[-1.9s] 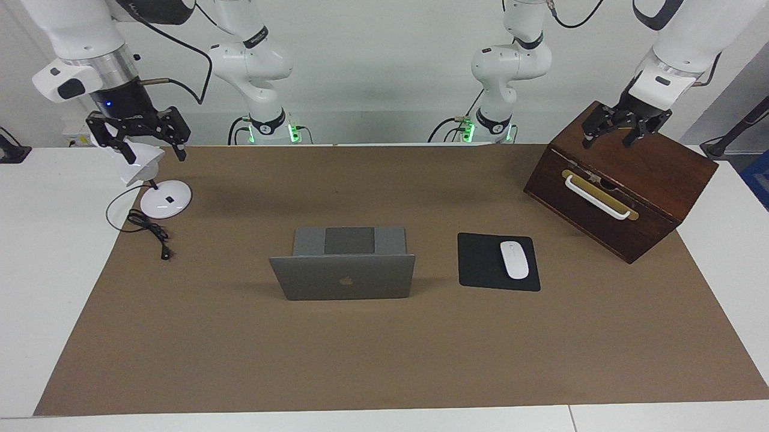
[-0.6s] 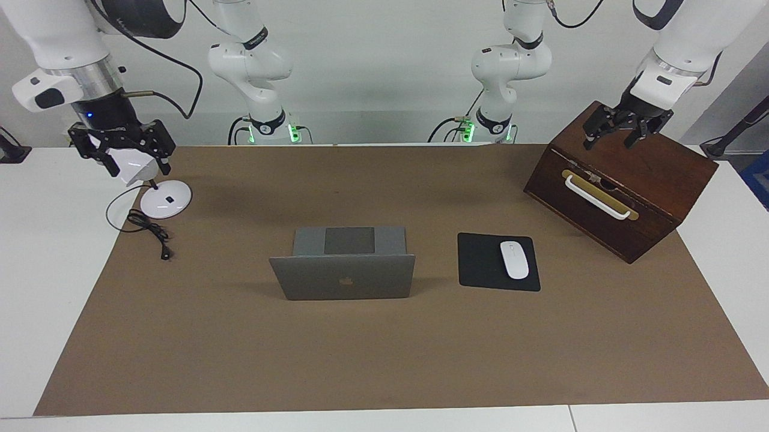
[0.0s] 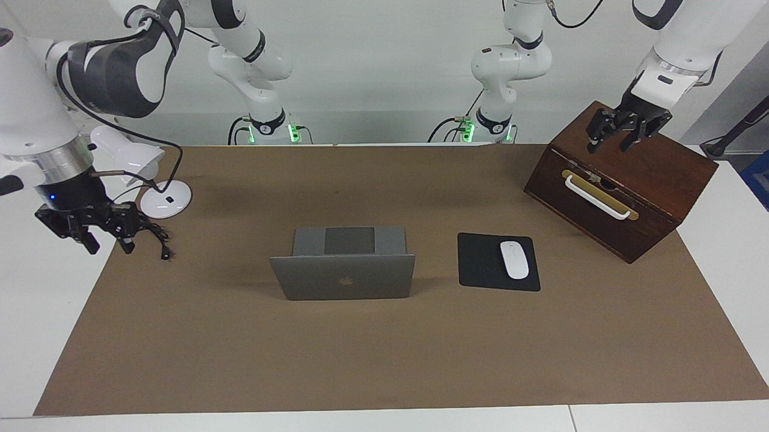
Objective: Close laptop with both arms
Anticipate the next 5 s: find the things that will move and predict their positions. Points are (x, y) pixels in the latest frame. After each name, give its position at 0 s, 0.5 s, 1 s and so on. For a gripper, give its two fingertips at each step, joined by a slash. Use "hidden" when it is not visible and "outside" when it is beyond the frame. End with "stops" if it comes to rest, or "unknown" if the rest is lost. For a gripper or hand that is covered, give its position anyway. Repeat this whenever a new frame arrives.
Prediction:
robot's left gripper: (591, 149)/(624, 147) (606, 152)/(606, 152) (583, 163)/(583, 163) (528, 184)/(528, 184) (475, 192)/(476, 192) (446, 199)/(446, 199) (419, 215)/(420, 215) (414, 221)/(414, 221) (406, 235)/(406, 236) (400, 239)/(400, 239) (397, 240)/(398, 240)
robot's right gripper: (97, 249)/(130, 248) (113, 271)/(113, 271) (105, 281)/(105, 281) (110, 303)/(111, 303) (162, 329)/(163, 329) (225, 335)/(225, 335) (292, 329)/(293, 329) (319, 323)/(319, 323) (326, 311)/(327, 311) (334, 290)/(334, 290) (336, 276)/(337, 276)

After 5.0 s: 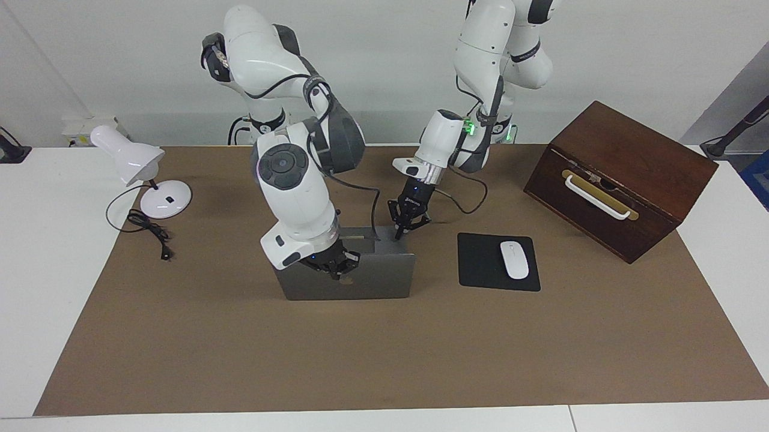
robot's right gripper: (336, 276)/(337, 276) (333, 270)/(333, 270) (332, 263)/(332, 263) (336, 265)/(337, 265) (337, 272)/(337, 273) (336, 274)/(336, 274) (336, 277)/(336, 277) (336, 277)/(336, 277) (335, 274)/(336, 274) (314, 232)/(314, 232) (217, 190)/(218, 190)

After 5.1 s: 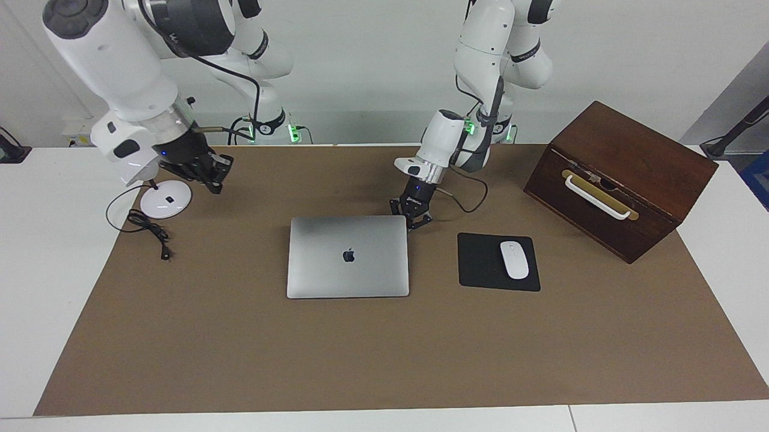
robot's left gripper: (399, 239)/(400, 239) (400, 236)/(401, 237) (402, 221)/(402, 221) (412, 201)/(412, 202) (445, 171)/(445, 171) (486, 165)/(487, 165) (535, 164)/(542, 165) (556, 158)/(589, 159) (582, 149)/(619, 150) (588, 153)/(625, 153) (585, 162)/(622, 161)
robot's right gripper: (194, 183)/(195, 183) (108, 162)/(109, 162) (137, 188)/(137, 188) (158, 181)/(174, 181) (156, 178)/(201, 175) (158, 171)/(205, 168) (155, 165)/(202, 161) (159, 157)/(205, 154) stops

